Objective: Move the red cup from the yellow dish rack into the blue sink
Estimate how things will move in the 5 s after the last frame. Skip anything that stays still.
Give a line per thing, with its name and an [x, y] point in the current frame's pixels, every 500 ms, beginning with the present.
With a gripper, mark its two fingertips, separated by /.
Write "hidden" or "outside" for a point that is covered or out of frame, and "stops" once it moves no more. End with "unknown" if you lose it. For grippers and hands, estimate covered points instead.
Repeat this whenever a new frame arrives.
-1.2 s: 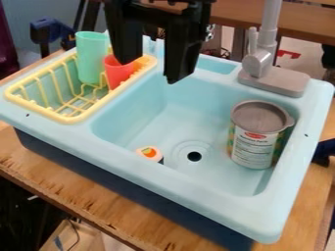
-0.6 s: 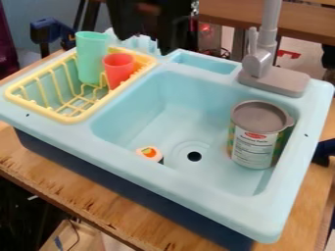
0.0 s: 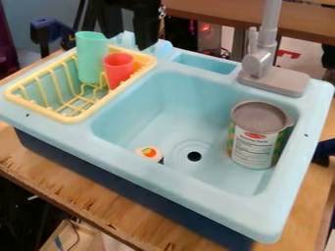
red cup: [119, 71] [119, 71] [119, 71] [121, 71] [119, 70] [116, 68] [115, 55] [133, 66] [164, 92] [198, 118] [220, 146]
black robot gripper: [111, 36]/[145, 48] [122, 48]/[152, 58] [124, 55]/[154, 65] [127, 62]/[156, 72] [120, 63]/[144, 73] [112, 61]/[131, 69] [115, 47]/[127, 53] [136, 58]/[145, 64] [169, 85]/[179, 91] [203, 116]/[213, 123] [225, 148]/[233, 155]

